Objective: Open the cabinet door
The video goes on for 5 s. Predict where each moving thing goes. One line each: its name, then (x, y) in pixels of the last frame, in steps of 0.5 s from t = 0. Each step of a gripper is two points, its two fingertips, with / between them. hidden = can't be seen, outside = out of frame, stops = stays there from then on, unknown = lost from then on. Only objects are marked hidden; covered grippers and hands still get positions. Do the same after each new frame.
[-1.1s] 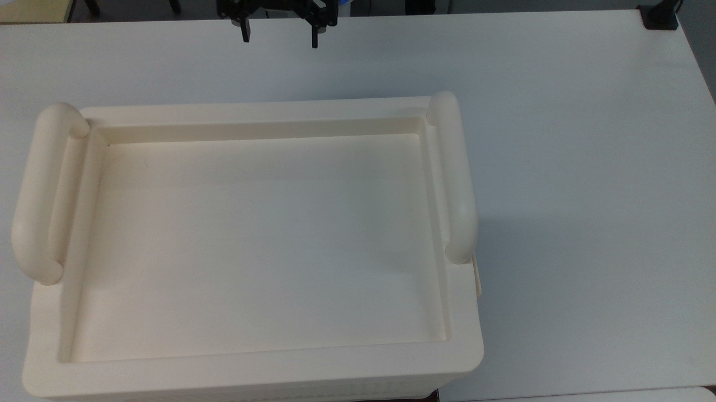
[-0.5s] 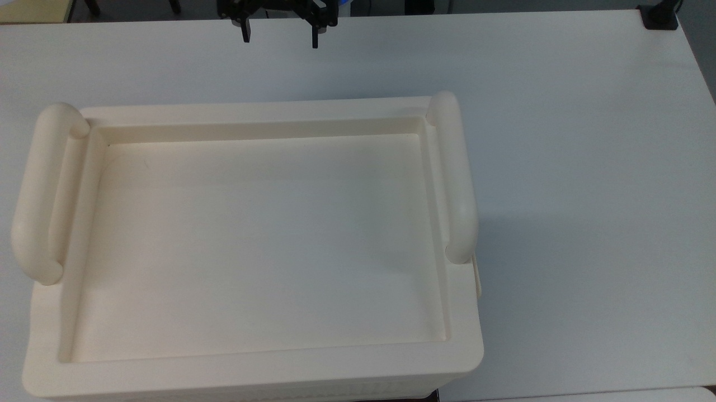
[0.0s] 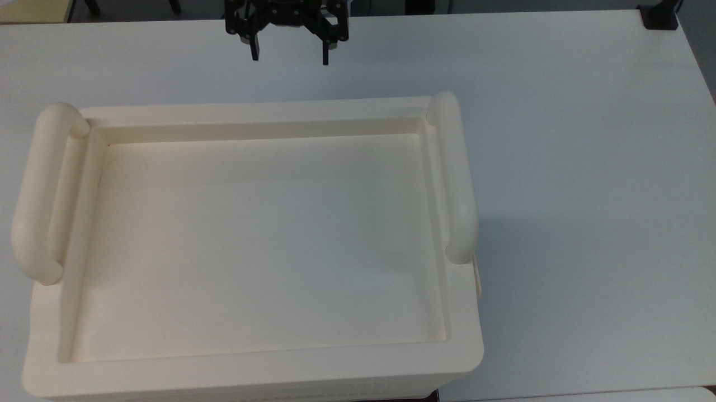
cream cabinet door: hidden hidden hidden hidden hidden hidden hidden hidden hidden (275, 146) (268, 133)
gripper: (261, 56)/(324, 59) (286, 97)/(355, 97) (308, 126)/(381, 122) (335, 126)/(412, 120) (336, 144)/(405, 139) (350, 153)/(404, 148) (359, 155)/(401, 151) (372, 154)/(387, 153) (372, 150)/(385, 149) (350, 112)/(373, 111) (301, 21)/(373, 20)

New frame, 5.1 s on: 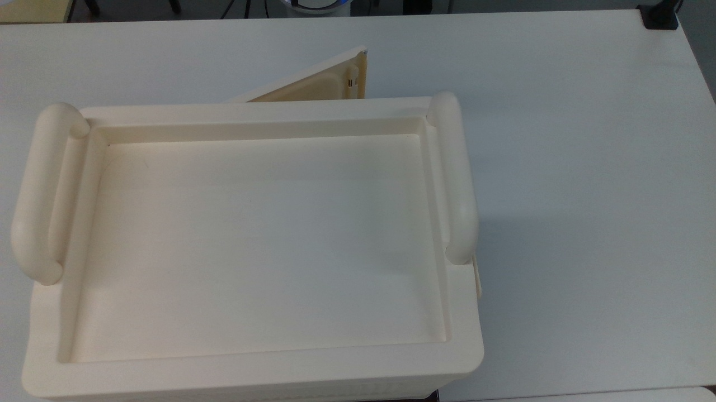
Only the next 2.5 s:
cream cabinet door: (267, 131) (265, 127) (264, 126) (234, 108) (168, 86) (133, 83)
gripper: (299, 8)/(372, 7) outside (337, 81)/(413, 74) (278, 76)/(349, 71) (262, 72)/(330, 65) (251, 72)/(315, 69)

